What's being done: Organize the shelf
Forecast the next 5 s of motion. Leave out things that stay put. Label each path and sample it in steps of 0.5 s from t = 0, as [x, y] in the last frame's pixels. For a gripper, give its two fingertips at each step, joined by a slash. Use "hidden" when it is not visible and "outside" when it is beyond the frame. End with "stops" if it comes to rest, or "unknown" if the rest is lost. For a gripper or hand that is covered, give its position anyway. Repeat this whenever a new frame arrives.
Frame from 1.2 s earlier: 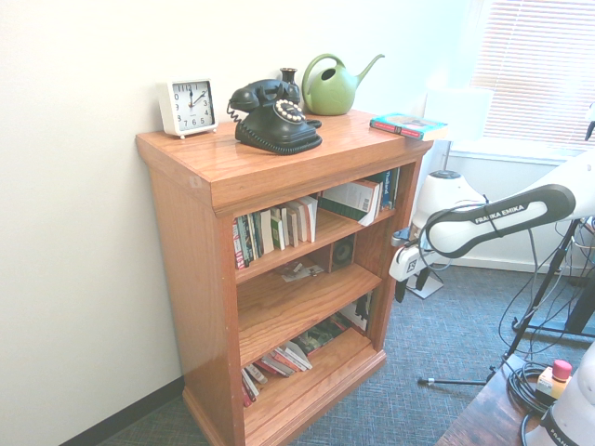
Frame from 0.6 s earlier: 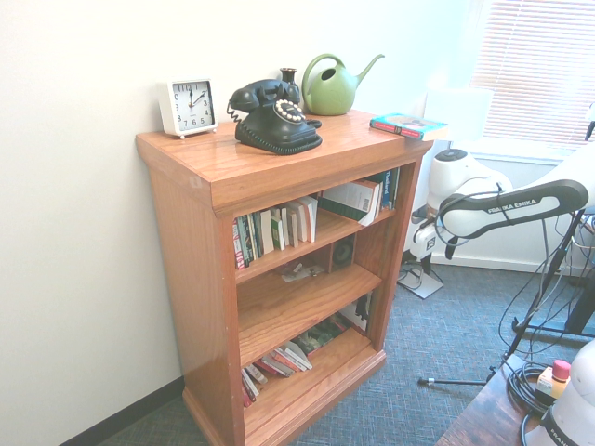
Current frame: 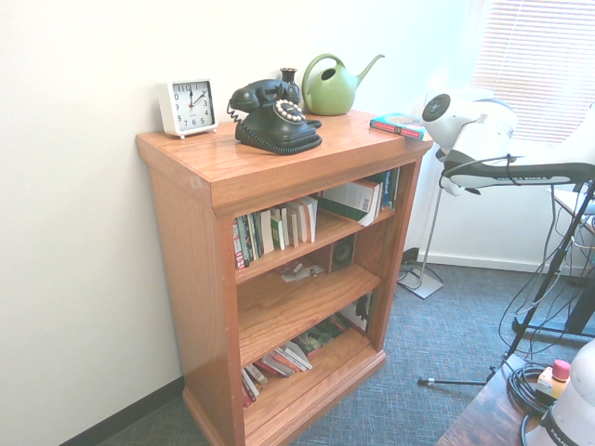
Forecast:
robot gripper: [479, 194]/[489, 170] [471, 177]/[482, 149] [463, 159]/[474, 128] [453, 151]/[465, 119] [446, 148]/[457, 117] [445, 146]/[455, 115] [441, 144]/[450, 114] [440, 140]/[448, 116] [447, 135]/[453, 117] [454, 130]/[459, 118] [462, 125]/[466, 118]

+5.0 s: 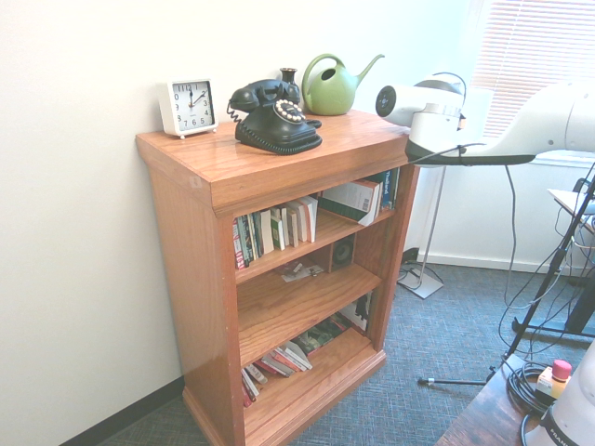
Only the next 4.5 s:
teal book with red spine: hidden [437, 133] [435, 188] [399, 213] [369, 226] [355, 229] [348, 227] [340, 225] [334, 222] [330, 220]
robot gripper: [462, 125]/[466, 118] [472, 155]/[478, 148] [469, 222]/[477, 217] [425, 252]/[434, 249] [388, 263]/[397, 261] [372, 262]/[380, 259] [363, 256]/[372, 252] [355, 249]/[363, 245] [342, 245]/[350, 241] [333, 242]/[341, 239]

